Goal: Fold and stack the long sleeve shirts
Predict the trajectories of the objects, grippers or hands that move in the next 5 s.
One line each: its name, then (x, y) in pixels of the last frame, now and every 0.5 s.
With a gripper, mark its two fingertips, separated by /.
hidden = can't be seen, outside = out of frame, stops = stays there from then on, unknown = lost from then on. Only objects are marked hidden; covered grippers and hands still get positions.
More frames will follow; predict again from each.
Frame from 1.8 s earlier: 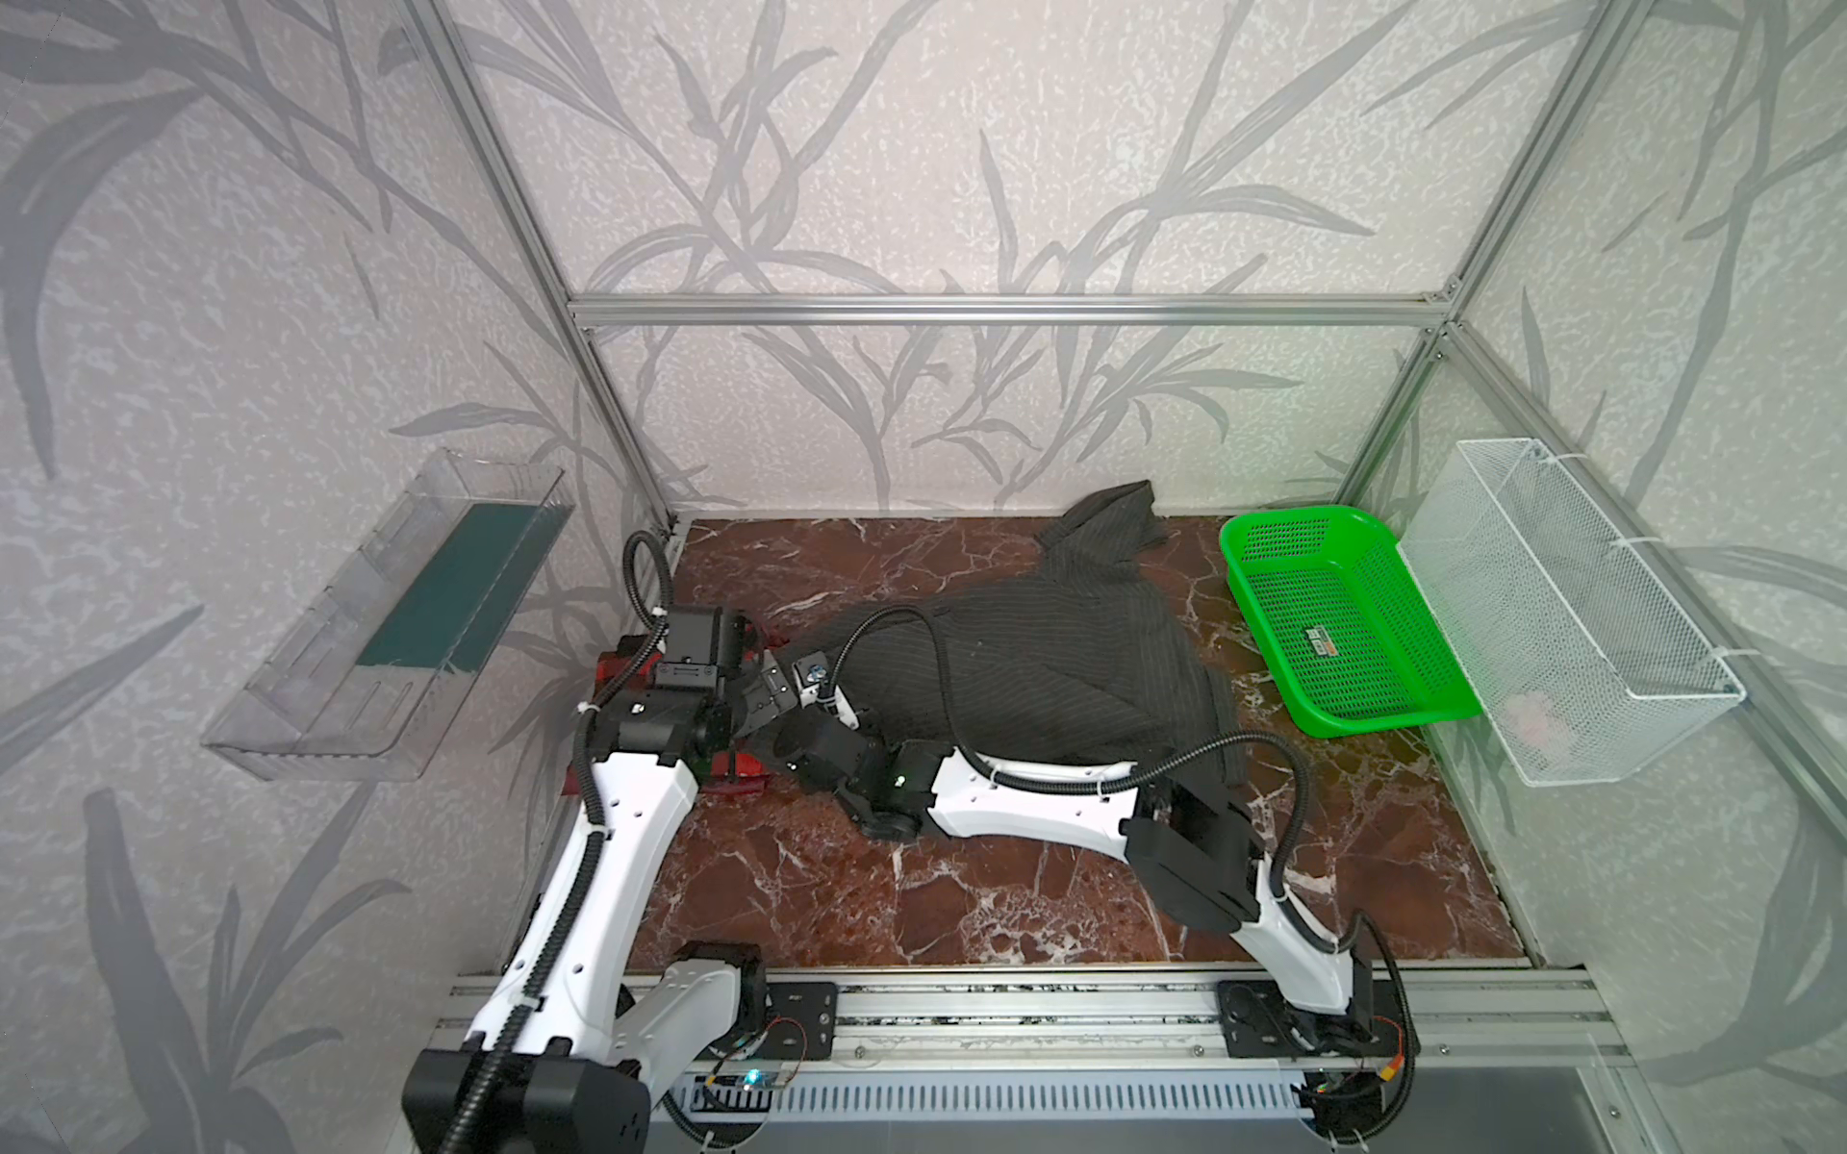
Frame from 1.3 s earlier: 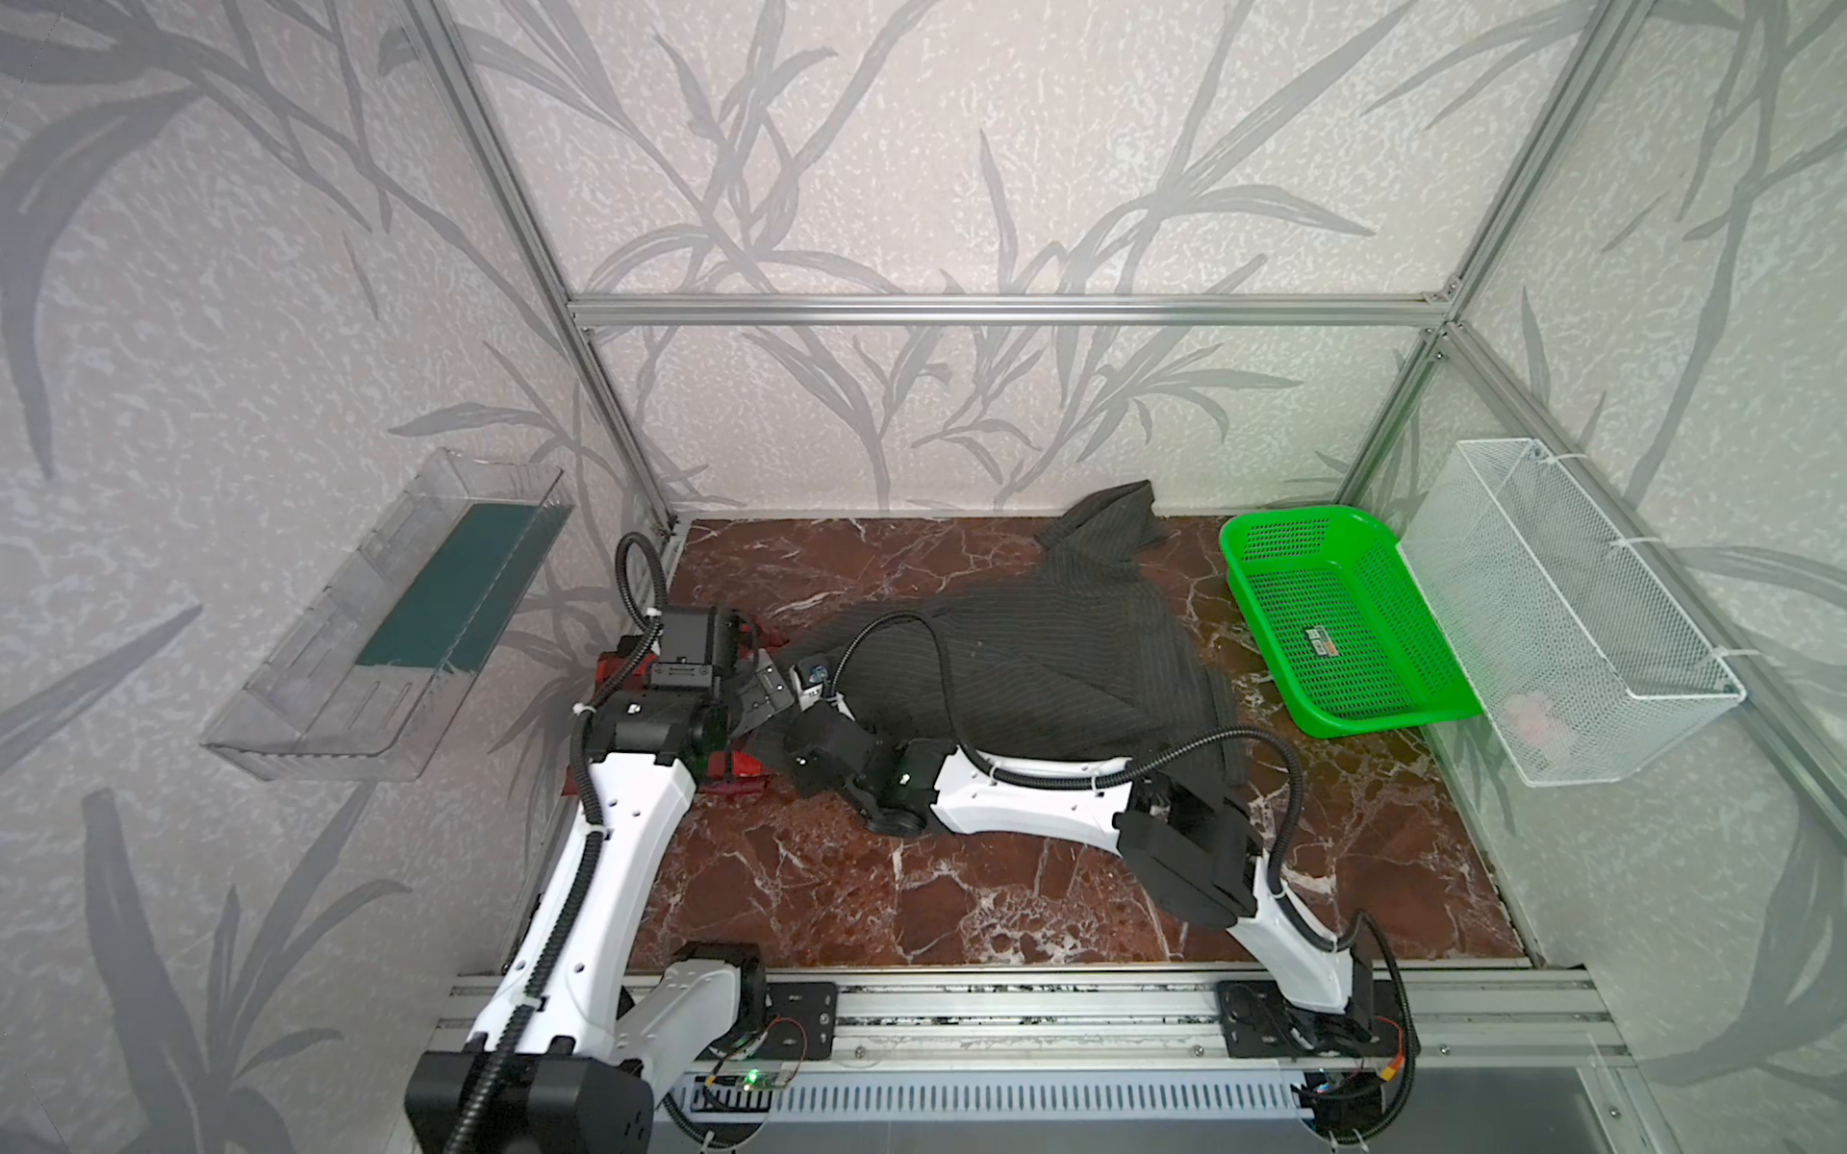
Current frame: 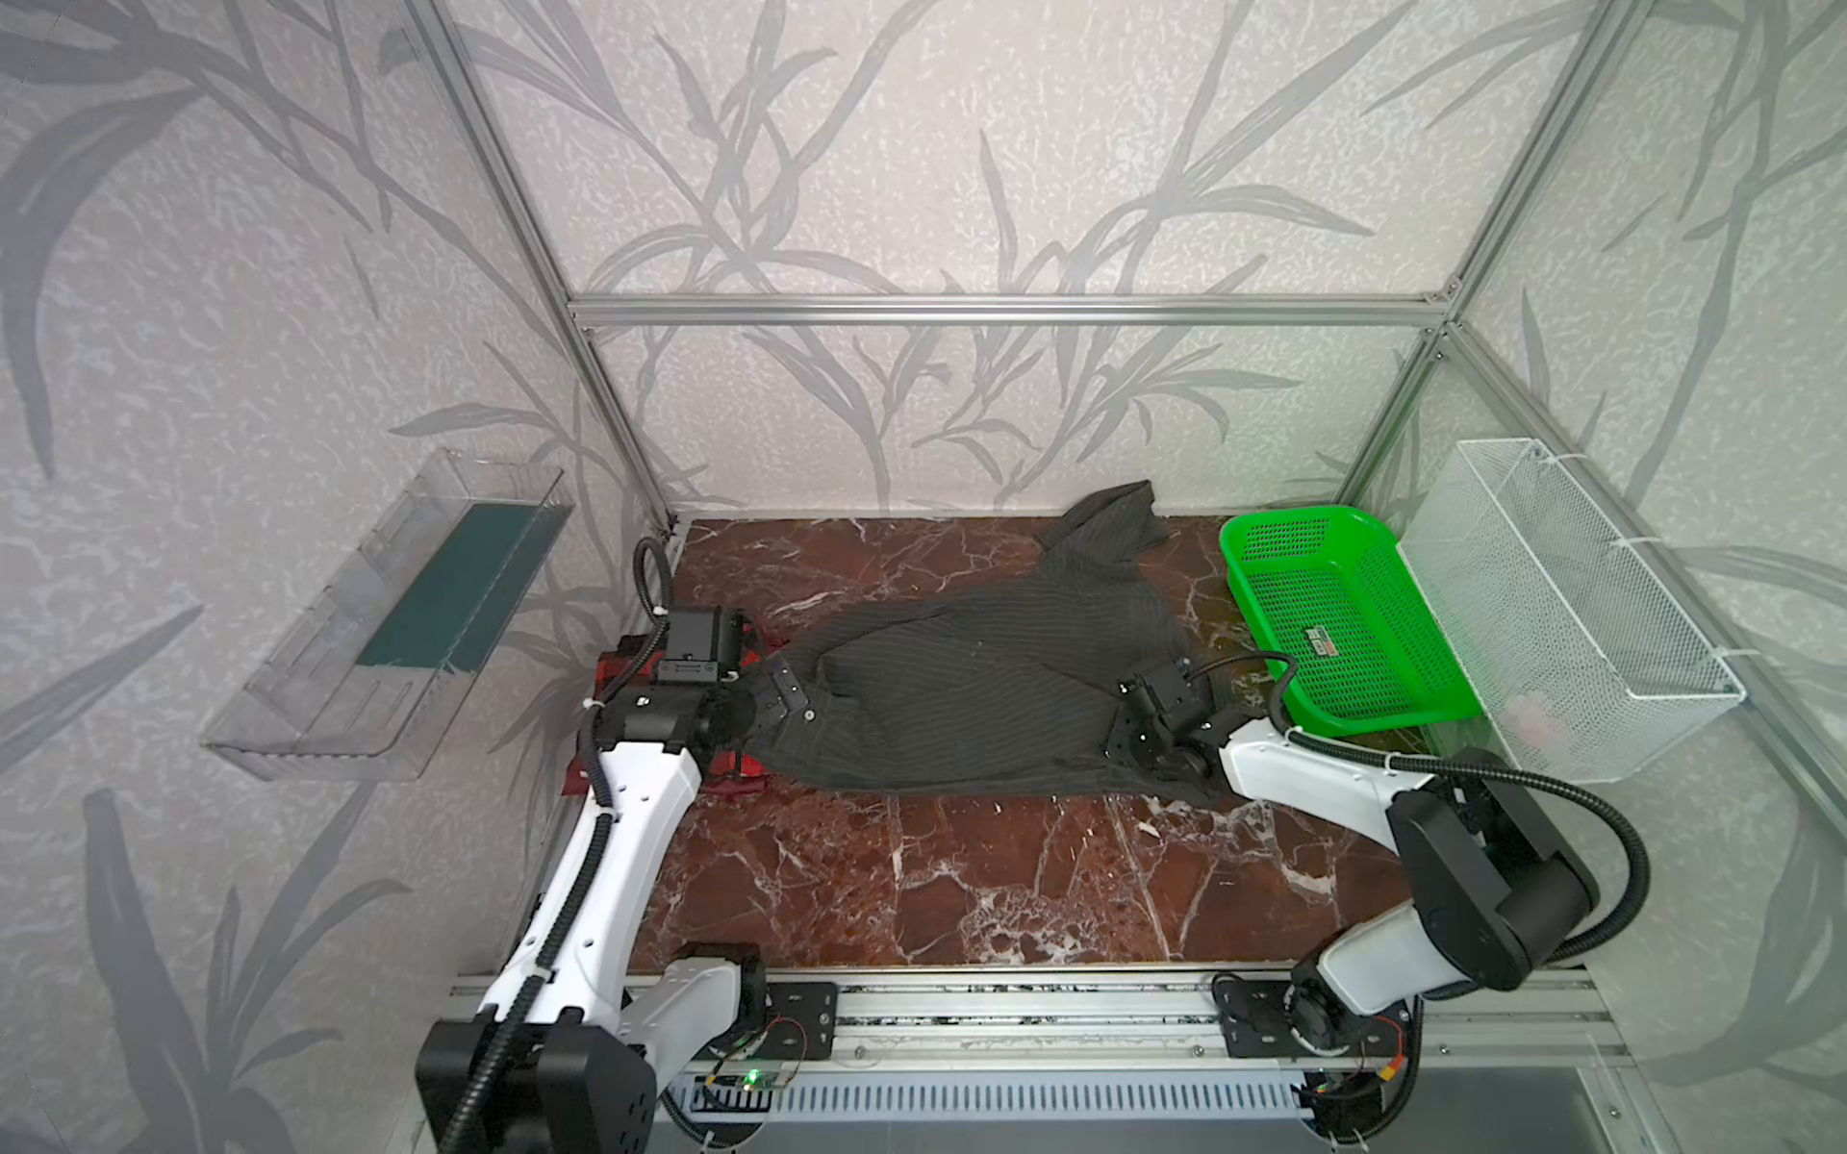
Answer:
dark grey long sleeve shirt: (1027, 672) (1030, 675) (1052, 697) (1071, 715) (1071, 715) (1071, 715) (1071, 715) (1065, 711) (1057, 704) stops
left gripper: (805, 710)/(782, 664) (837, 721)/(822, 681) (860, 727)/(843, 689) (880, 724)/(858, 693) (875, 665)/(843, 682) (876, 676)/(839, 694) (865, 669)/(822, 689) (854, 630)/(811, 649) (854, 603)/(810, 620) (864, 629)/(820, 647) (868, 685)/(822, 705)
right gripper: (1114, 756)/(1126, 704) (1154, 739)/(1166, 721) (1210, 780)/(1220, 763) (1256, 807)/(1265, 786) (1219, 748)/(1232, 702) (1083, 758)/(1089, 727) (1040, 771)/(1048, 748) (1027, 781)/(1036, 760) (1025, 789)/(1033, 768) (1012, 794)/(1021, 774) (992, 798)/(1001, 778)

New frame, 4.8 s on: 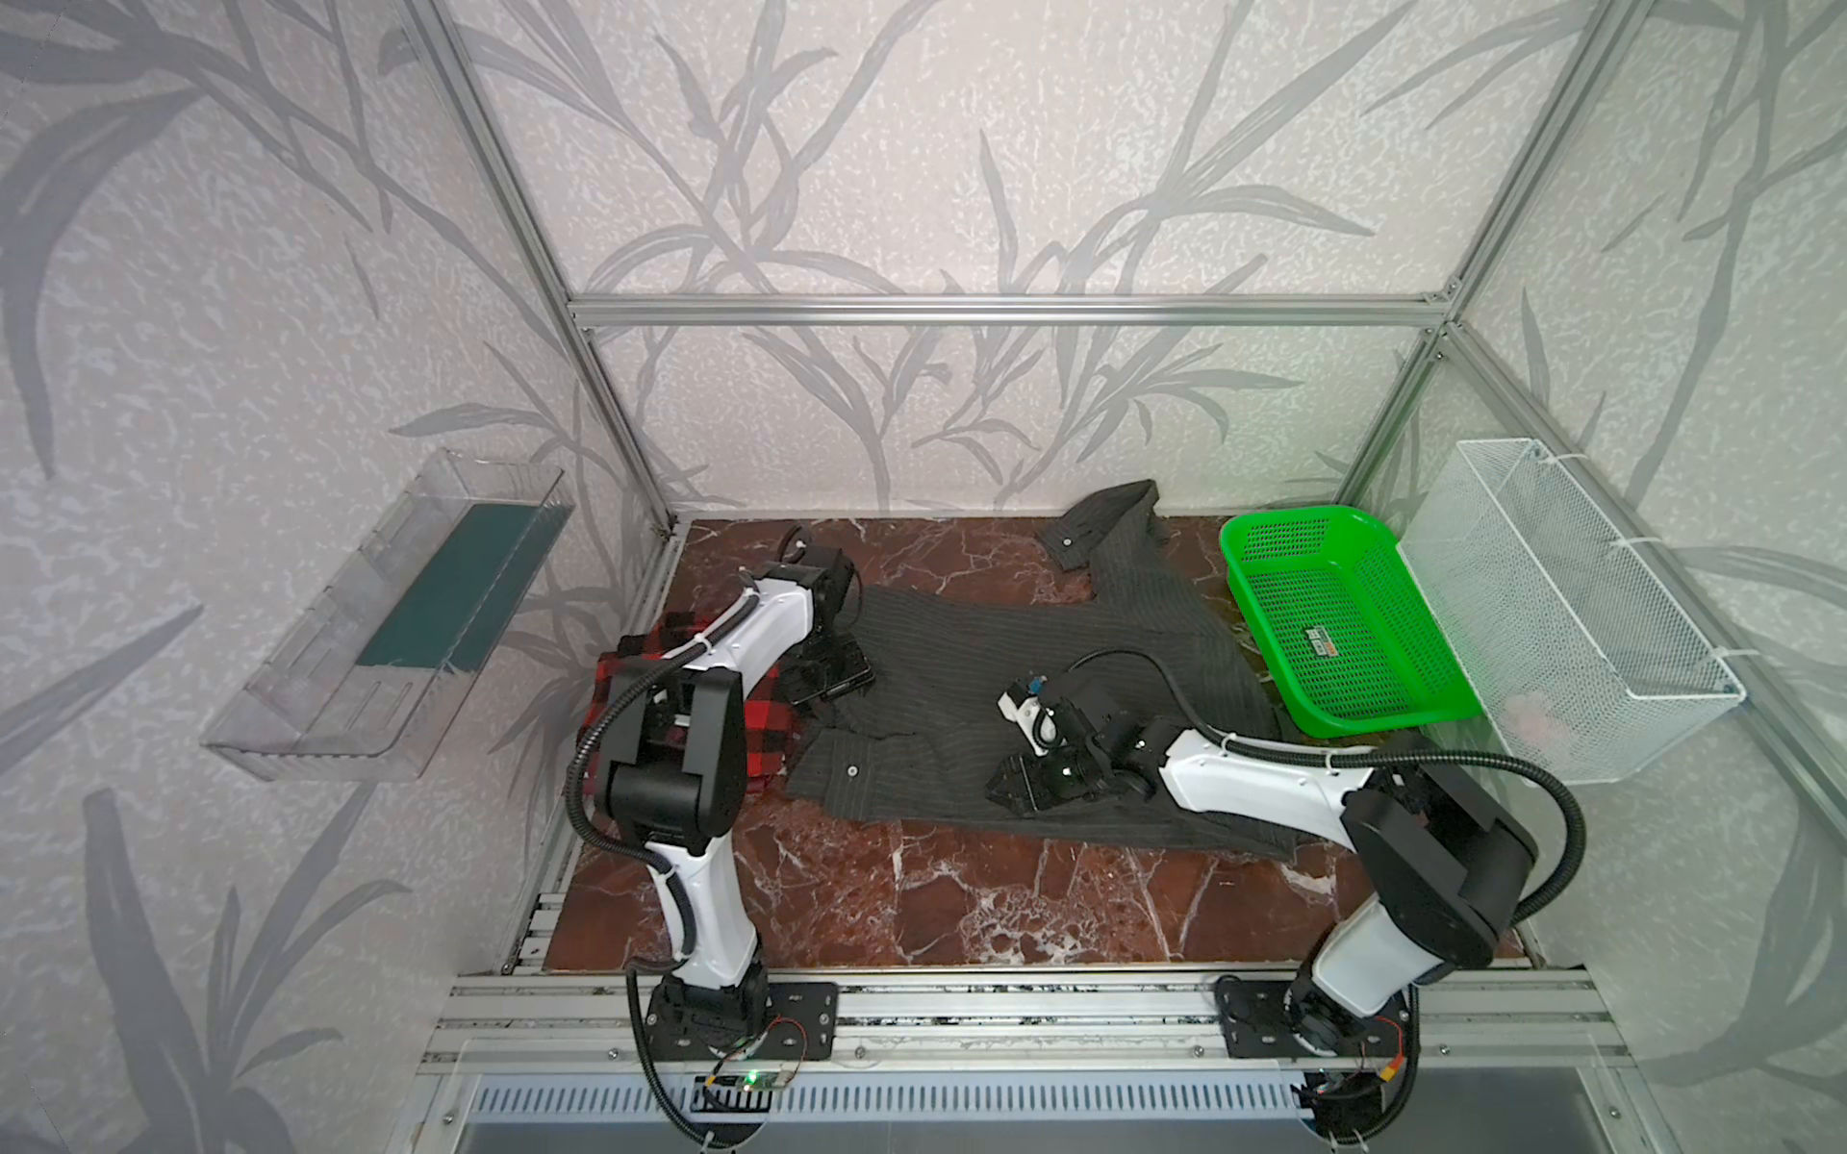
left gripper: (872, 681)/(825, 701) (862, 694)/(816, 712) (844, 701)/(799, 719) (824, 691)/(780, 711) (831, 638)/(782, 661) (847, 616)/(801, 634) (861, 603)/(819, 617) (862, 615)/(822, 628) (857, 624)/(816, 640) stops
right gripper: (993, 796)/(1001, 776) (991, 802)/(1000, 782) (990, 807)/(998, 787) (1001, 794)/(1008, 772) (1058, 710)/(1053, 678) (1093, 626)/(1086, 598) (1115, 561)/(1108, 536) (1105, 571)/(1099, 553) (1098, 619)/(1092, 608) (1076, 670)/(1070, 654) (1071, 567)/(1061, 534)

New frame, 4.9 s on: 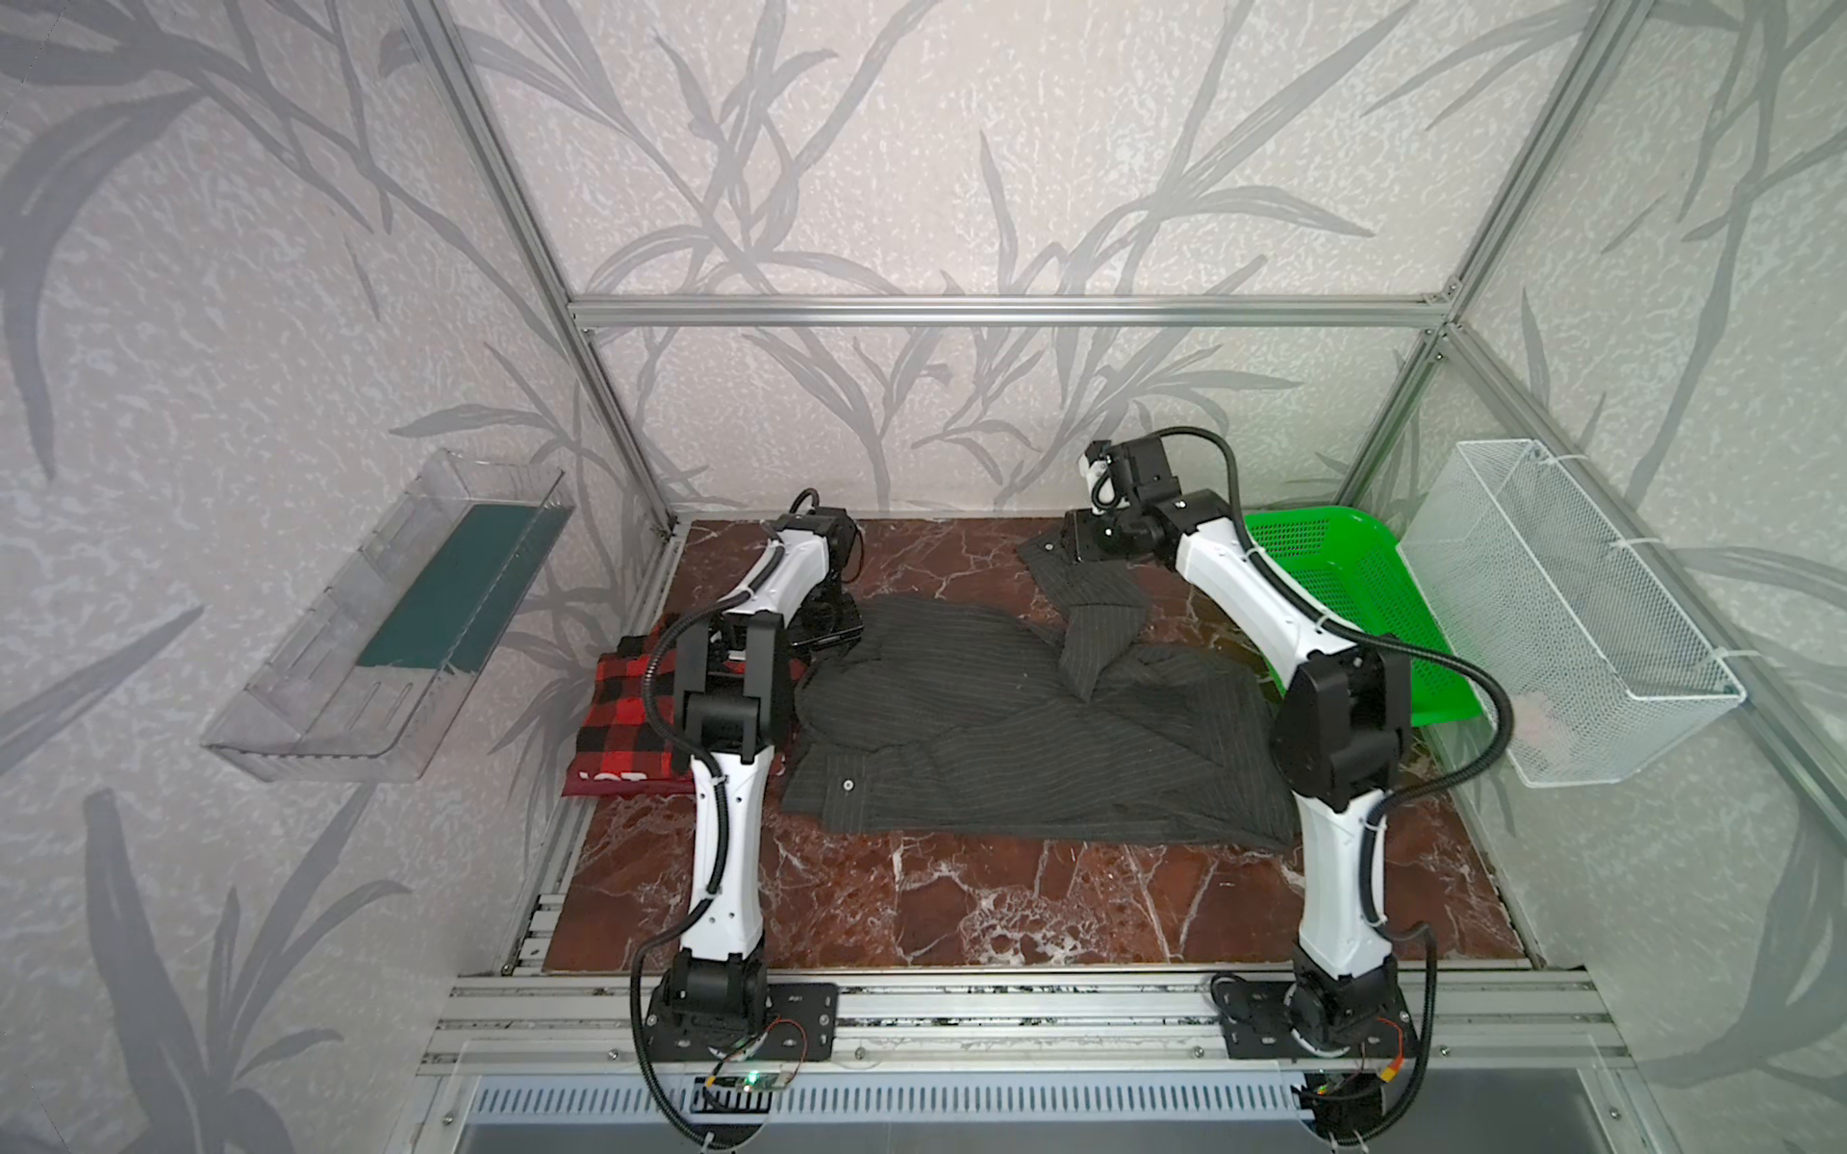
left gripper: (857, 638)/(814, 652) (860, 635)/(817, 649) (863, 635)/(817, 649) (863, 635)/(817, 649) (864, 634)/(817, 648) (865, 633)/(819, 647) (866, 632)/(820, 646) (865, 626)/(819, 640) (860, 608)/(817, 623) (867, 583)/(827, 600) (884, 590)/(843, 607)
right gripper: (1074, 560)/(1065, 525) (1059, 597)/(1045, 571) (1058, 592)/(1045, 567) (1057, 573)/(1045, 543) (1052, 576)/(1040, 546) (1045, 592)/(1031, 566) (1040, 605)/(1027, 585) (1046, 565)/(1038, 553) (1058, 451)/(1054, 439) (1059, 463)/(1056, 452) (1069, 465)/(1066, 453)

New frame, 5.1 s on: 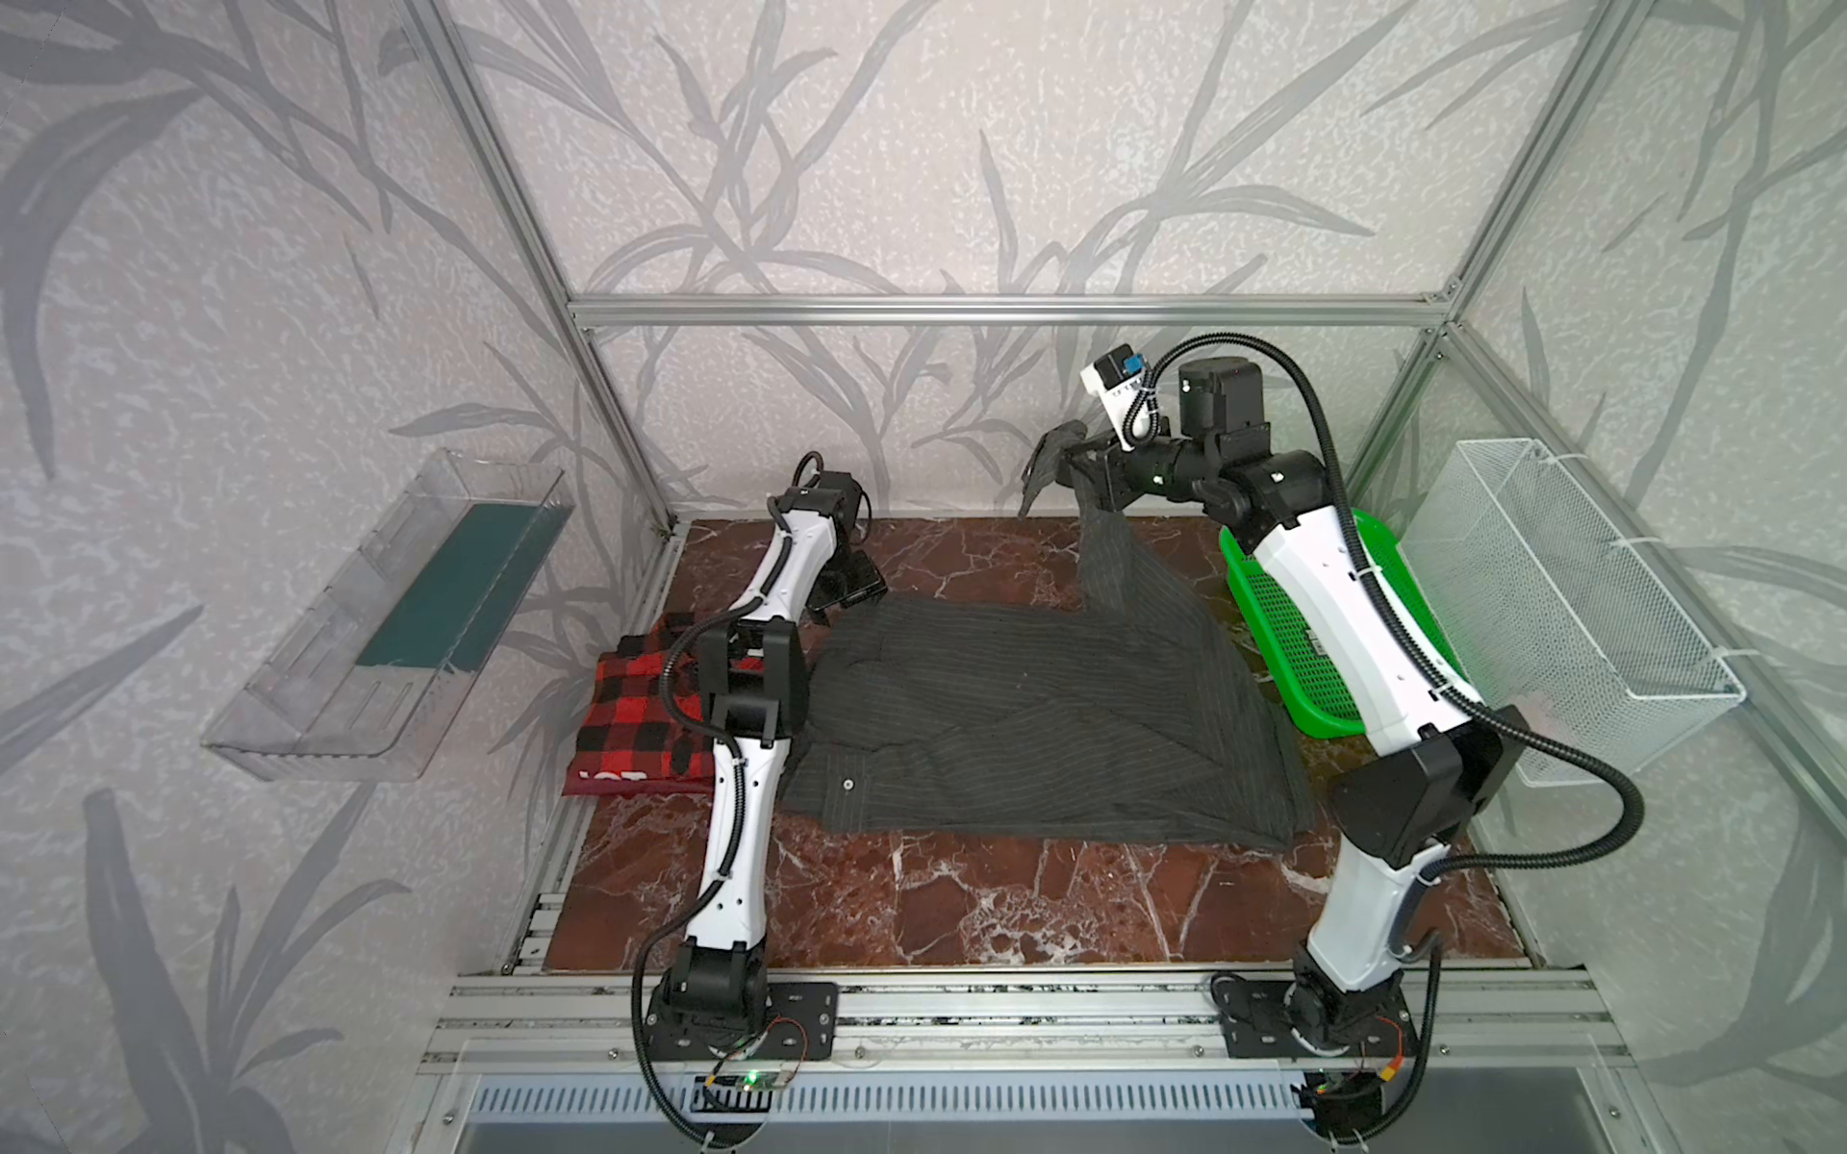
dark grey long sleeve shirt: (1053, 701) (1053, 701) (1053, 701) (1053, 701) (1054, 705) (1056, 715) (1050, 736) (1044, 748) stops
left gripper: (886, 591)/(846, 609) (886, 591)/(849, 609) (879, 591)/(849, 609) (874, 591)/(853, 604) (870, 604)/(856, 612) (866, 640)/(854, 646) (859, 682)/(847, 688) (850, 713)/(838, 719) (847, 731)/(833, 739) (872, 701)/(840, 739) (869, 718)/(837, 756)
right gripper: (1071, 464)/(1068, 453) (1067, 474)/(1064, 463) (1073, 469)/(1070, 457) (1111, 472)/(1110, 461) (1164, 493)/(1164, 481) (1227, 542)/(1229, 531) (1253, 607)/(1256, 595) (1263, 663)/(1266, 651) (1268, 686)/(1271, 675) stops

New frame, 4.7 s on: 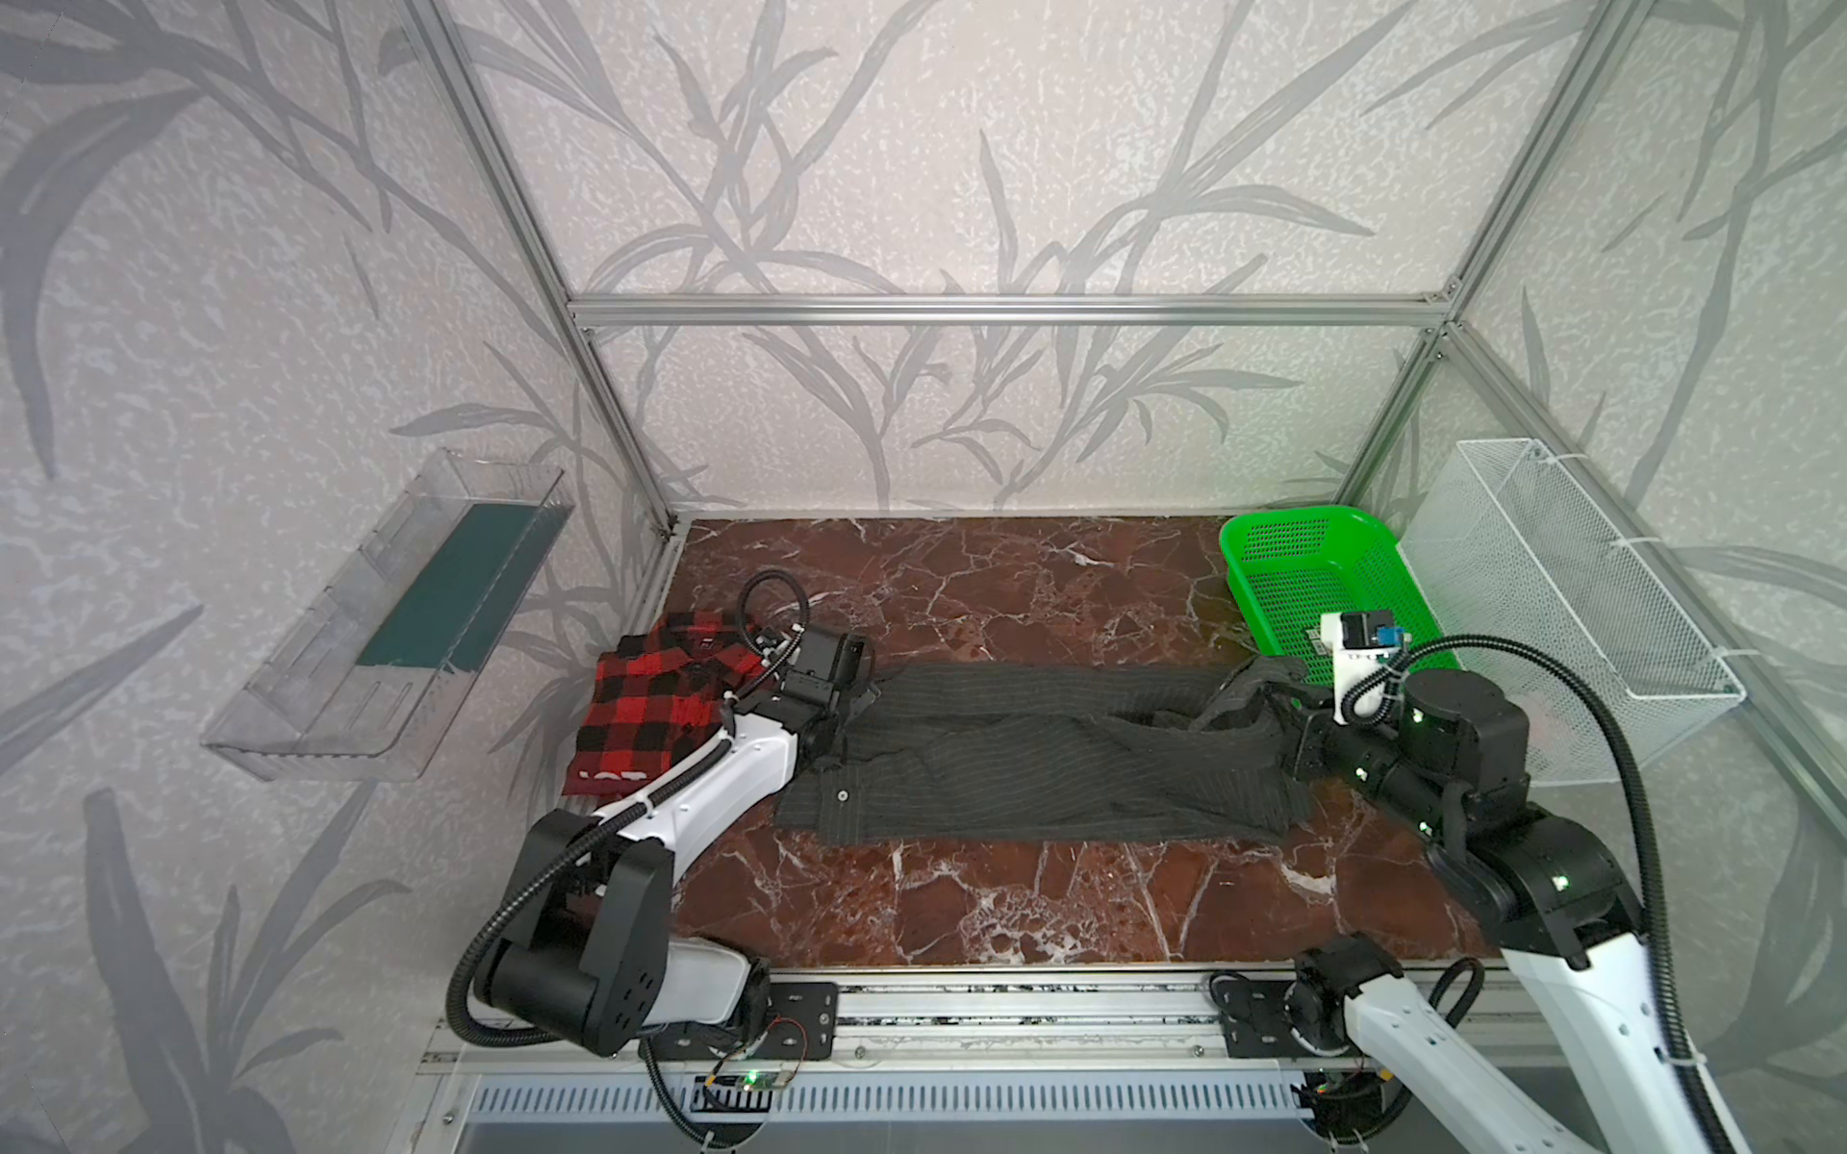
left gripper: (874, 698)/(840, 739) (864, 735)/(835, 772) (855, 757)/(827, 794) (843, 736)/(814, 759) (827, 706)/(804, 673) (818, 706)/(793, 666) (817, 709)/(791, 669) (817, 710)/(791, 666) (821, 704)/(795, 658) (802, 711)/(778, 665) (784, 718)/(760, 670)
right gripper: (1267, 692)/(1270, 681) (1270, 687)/(1273, 676) (1260, 685)/(1263, 674) (1185, 689)/(1188, 677) (1043, 675)/(1046, 664) (962, 673)/(965, 662) (926, 698)/(929, 687) (932, 747)/(926, 724) (961, 772)/(947, 736) (935, 780)/(917, 743) (907, 777)/(890, 744)

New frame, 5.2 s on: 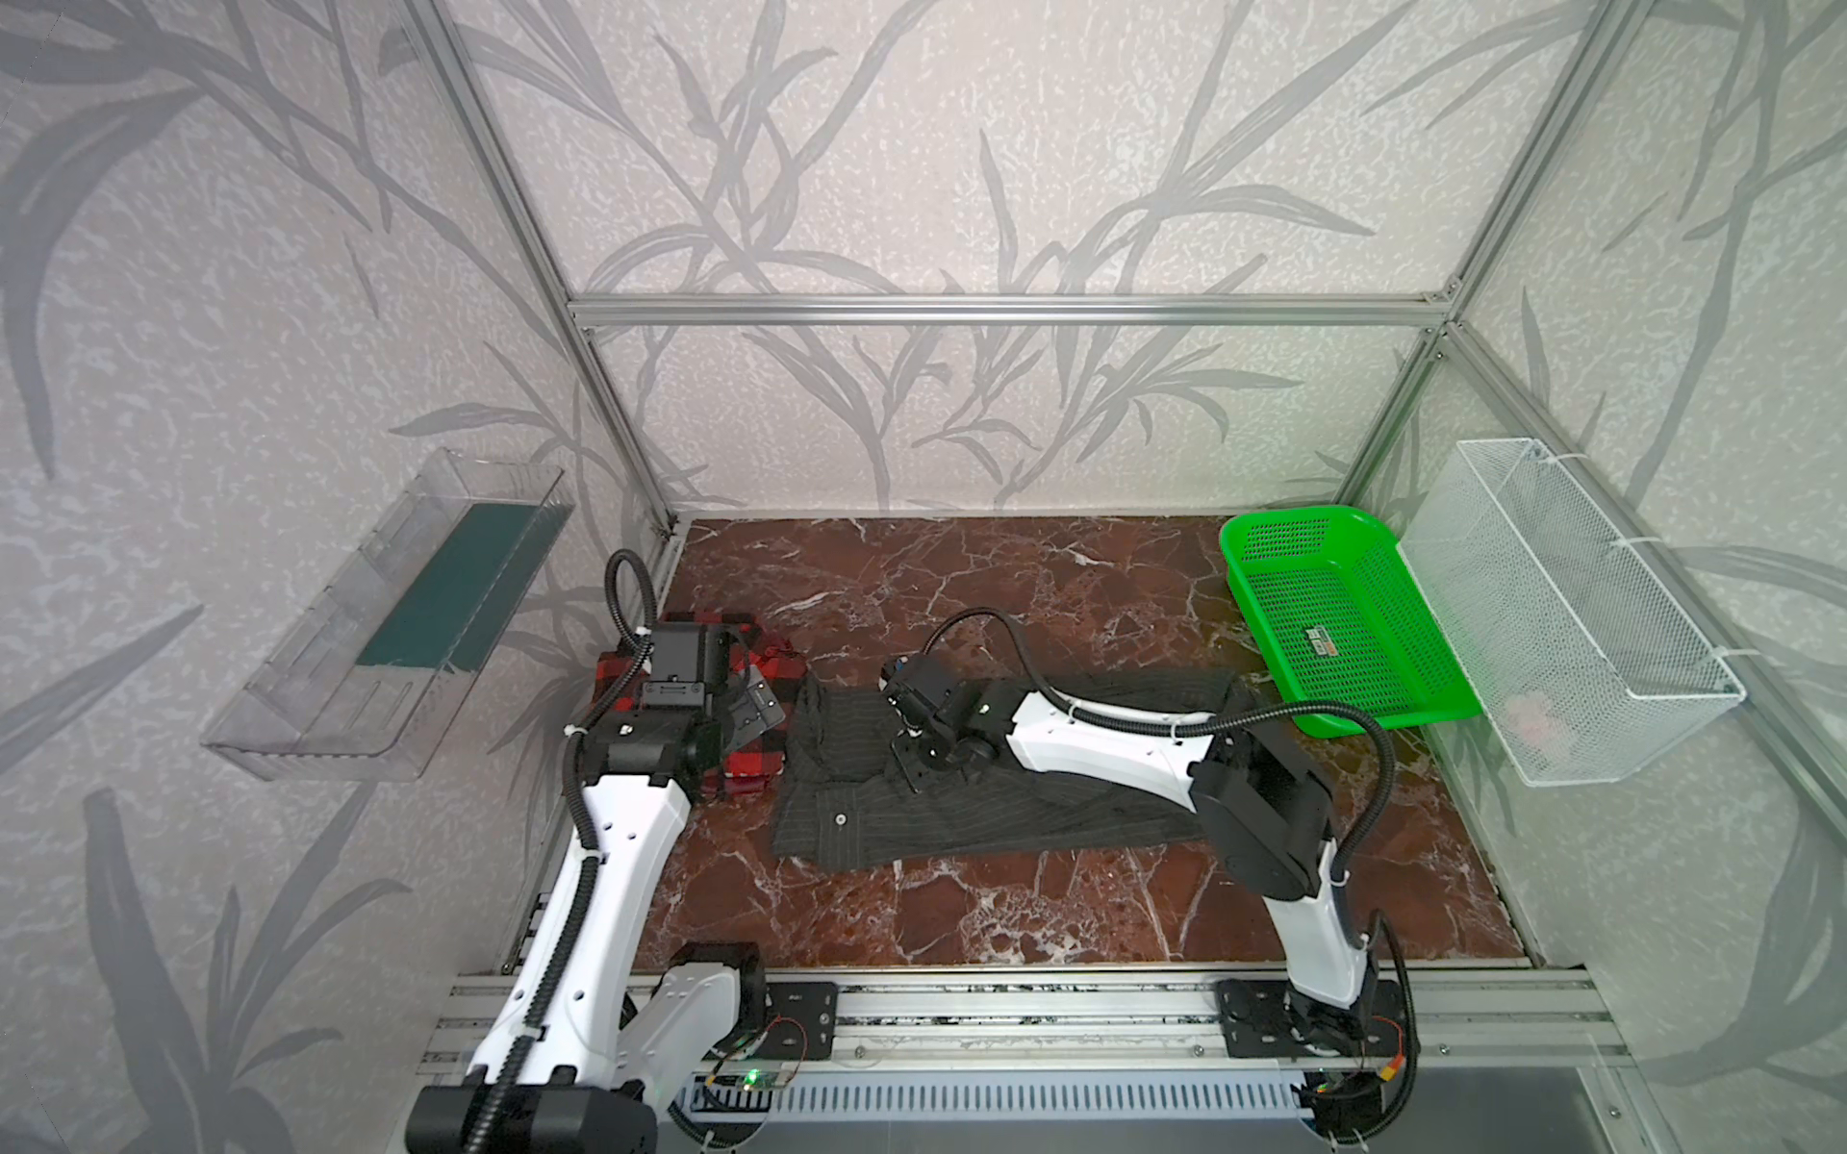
left gripper: (782, 718)/(756, 669) (782, 718)/(756, 669) (782, 718)/(753, 669) (781, 718)/(752, 668) (784, 718)/(756, 669) (817, 731)/(796, 689) (867, 752)/(851, 727) (873, 750)/(839, 758) (874, 747)/(833, 760) (872, 734)/(829, 744) (872, 766)/(824, 770)
right gripper: (906, 776)/(889, 744) (913, 781)/(896, 742) (915, 763)/(908, 717) (895, 760)/(893, 715) (899, 764)/(898, 717) (966, 737)/(959, 694) (1053, 732)/(1037, 700) (1082, 740)/(1063, 706) (1089, 744)/(1073, 710) (1093, 752)/(1084, 723) (1108, 751)/(1102, 724)

